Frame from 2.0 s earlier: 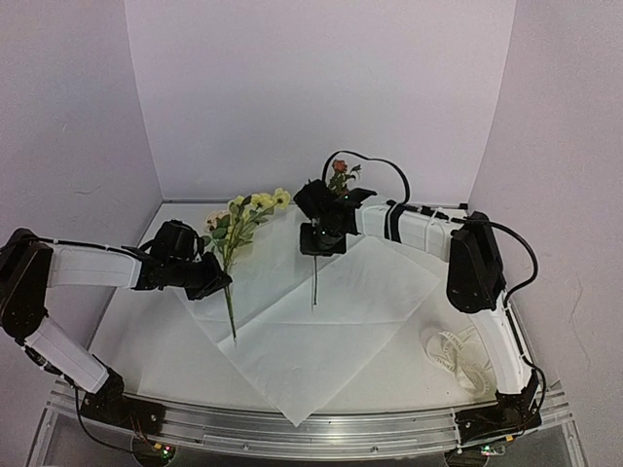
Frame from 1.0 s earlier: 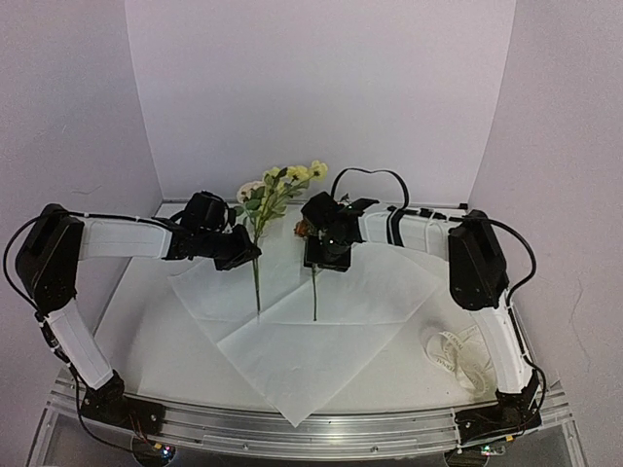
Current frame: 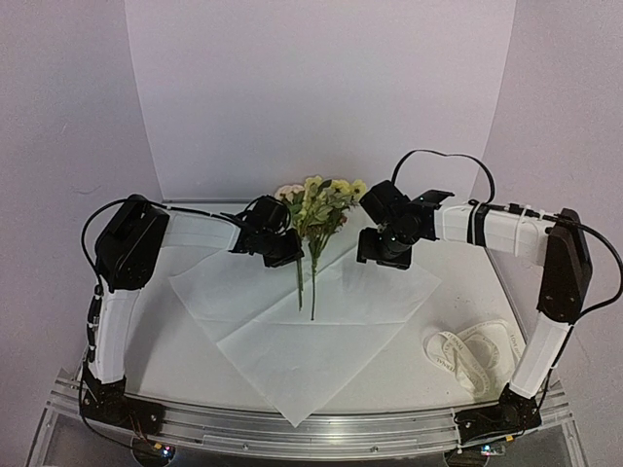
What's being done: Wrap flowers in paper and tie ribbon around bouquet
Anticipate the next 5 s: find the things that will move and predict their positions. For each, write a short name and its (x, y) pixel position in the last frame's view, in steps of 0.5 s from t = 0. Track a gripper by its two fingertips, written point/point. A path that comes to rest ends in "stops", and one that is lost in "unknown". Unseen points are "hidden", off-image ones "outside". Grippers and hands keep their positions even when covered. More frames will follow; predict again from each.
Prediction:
yellow flower sprig: (325, 203) (325, 213) stops
pale pink rose: (292, 209) (289, 217) stops
white wrapping paper: (301, 305) (301, 305) (301, 305) (301, 305) (301, 305) (301, 304) (301, 299) (302, 294) (302, 284) stops
left gripper: (304, 253)/(302, 257) (309, 249)/(307, 257) (284, 244)/(271, 256) (268, 264)/(257, 274) (256, 291)/(250, 297) (245, 314)/(244, 318) (242, 301)/(242, 305) (240, 288)/(240, 292) (249, 266)/(249, 270) (262, 267)/(261, 272) (281, 289)/(280, 294)
right gripper: (358, 261)/(381, 264) (361, 266)/(383, 269) (362, 300)/(384, 302) (345, 331)/(361, 334) (324, 360)/(333, 364) (304, 386)/(307, 389) (306, 360)/(309, 364) (308, 335)/(311, 339) (313, 280)/(315, 283) (312, 257)/(314, 261) (310, 258)/(312, 262)

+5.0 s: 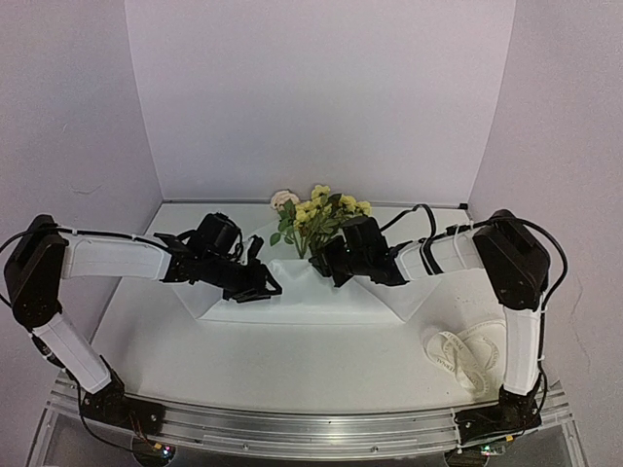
left gripper: (281, 289)/(280, 294) (283, 296)/(282, 300) (285, 303)/(283, 307) (286, 310)/(284, 314) (286, 308)/(284, 312) (286, 306)/(284, 310) (289, 305)/(287, 309) (295, 314)/(293, 318) (294, 321)/(292, 325) (294, 320)/(292, 324) (292, 314)/(290, 318)
right gripper: (310, 258)/(311, 262) (313, 253)/(317, 260) (317, 249)/(322, 259) (320, 244)/(327, 258) (304, 299)/(313, 305) (301, 319)/(308, 323) (301, 317)/(308, 321) (305, 314)/(310, 318) (310, 315)/(315, 319) stops

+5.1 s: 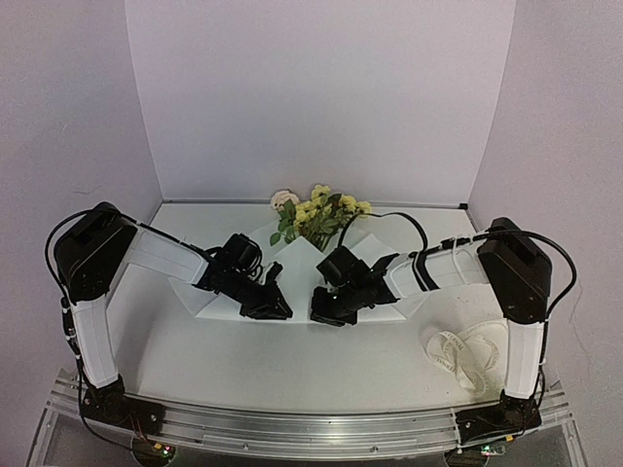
left gripper: (292, 313)/(290, 317) (283, 315)/(281, 319) (275, 316)/(273, 320) (268, 315)/(266, 319) (249, 313)/(246, 317) (235, 311)/(231, 316) (221, 309)/(216, 316) (229, 297)/(222, 304) (274, 276)/(269, 283) (297, 287)/(292, 292) (321, 297)/(316, 301)
right gripper: (311, 317)/(315, 321) (324, 319)/(329, 323) (344, 318)/(347, 324) (361, 316)/(364, 323) (376, 315)/(378, 324) (389, 312)/(389, 325) (401, 309)/(401, 326) (405, 309)/(407, 328) (397, 313)/(406, 332) stops

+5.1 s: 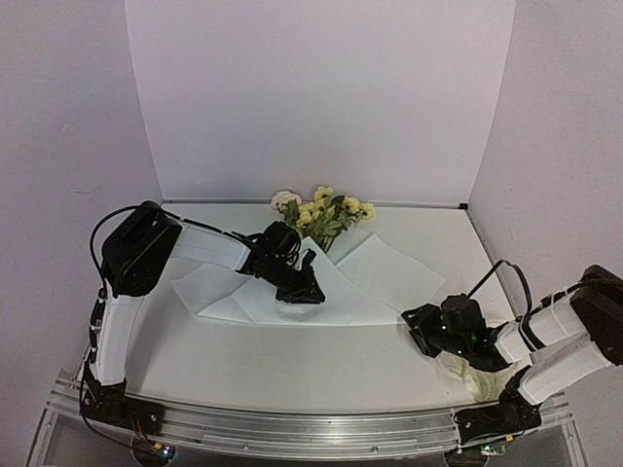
yellow flower sprig: (330, 218) (330, 218) (330, 218) (330, 218) (330, 218) (330, 218) (331, 218) (332, 218) (334, 219) (340, 222) (345, 224)
orange-red flower sprig: (322, 240) (322, 240) (322, 240) (322, 240) (322, 240) (322, 240) (324, 240) (324, 240) (327, 242) (333, 244) (339, 247)
white wrapping paper: (307, 283) (307, 283) (307, 283) (307, 283) (307, 283) (307, 283) (306, 283) (307, 283) (309, 284) (314, 286) (319, 288)
left gripper: (325, 299)/(321, 303) (325, 299)/(321, 303) (325, 299)/(321, 303) (325, 299)/(321, 303) (325, 299)/(321, 303) (325, 299)/(321, 303) (325, 299)/(321, 303) (325, 299)/(321, 303) (331, 301)/(327, 305) (345, 308)/(341, 312) (359, 315)/(355, 319)
right gripper: (401, 314)/(409, 331) (409, 314)/(419, 329) (417, 313)/(428, 328) (426, 307)/(439, 323) (437, 281)/(453, 302) (422, 270)/(435, 287) (409, 277)/(423, 294) (417, 284)/(426, 298) (427, 284)/(428, 291) (435, 282)/(437, 288) (443, 281)/(445, 285)

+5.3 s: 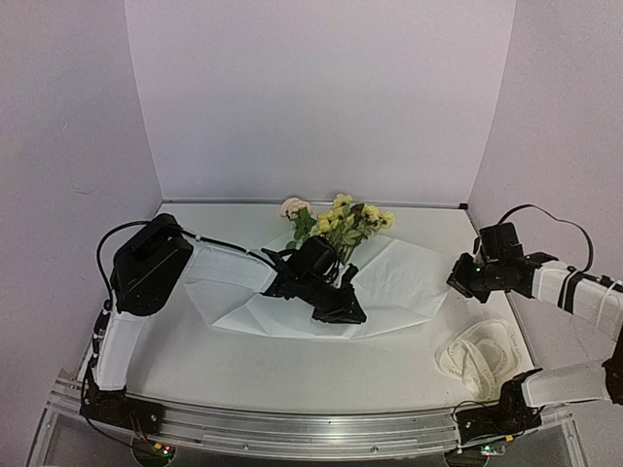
yellow flower sprig: (349, 226) (354, 228) (359, 231) stops
orange-red flower sprig: (343, 249) (348, 252) (352, 254) (356, 256) (356, 257) (356, 257) (356, 257) (356, 257) hidden hidden hidden
white wrapping paper: (321, 289) (325, 292) (329, 294) (333, 297) (329, 298) (318, 300) (316, 301) stops
left gripper: (366, 318)/(362, 323) (354, 306)/(349, 311) (341, 293)/(336, 298) (322, 303)/(318, 307) (314, 318)/(310, 322) (317, 317)/(313, 321) (329, 293)/(319, 298) (344, 280)/(339, 284) (349, 281)/(346, 285) (349, 286)/(346, 290) (347, 290)/(345, 293)
right gripper: (447, 280)/(450, 284) (451, 278)/(454, 281) (456, 275)/(459, 279) (459, 267)/(462, 272) (440, 256)/(443, 261) (380, 244)/(383, 249) (358, 243)/(361, 248) (349, 247)/(352, 252) (344, 251)/(347, 255) (340, 255)/(344, 259) (339, 257)/(345, 262)

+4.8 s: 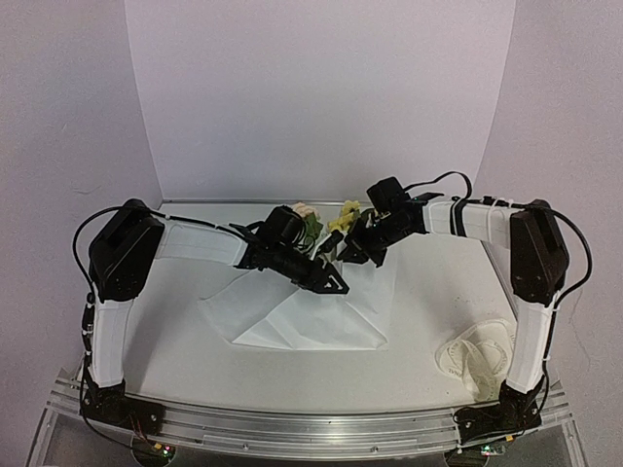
left gripper: (349, 289)/(347, 293) (344, 291)/(342, 295) (340, 294)/(338, 297) (336, 296)/(334, 300) (334, 291)/(332, 295) (332, 288)/(330, 293) (328, 290)/(326, 294) (325, 291)/(323, 295) (325, 275)/(323, 280) (336, 276)/(333, 281) (351, 301)/(349, 305)
right gripper: (338, 257)/(342, 261) (343, 258)/(353, 266) (349, 260)/(364, 272) (358, 279)/(374, 291) (362, 309)/(373, 319) (362, 316)/(373, 327) (361, 318)/(373, 332) (360, 320)/(371, 335) stops

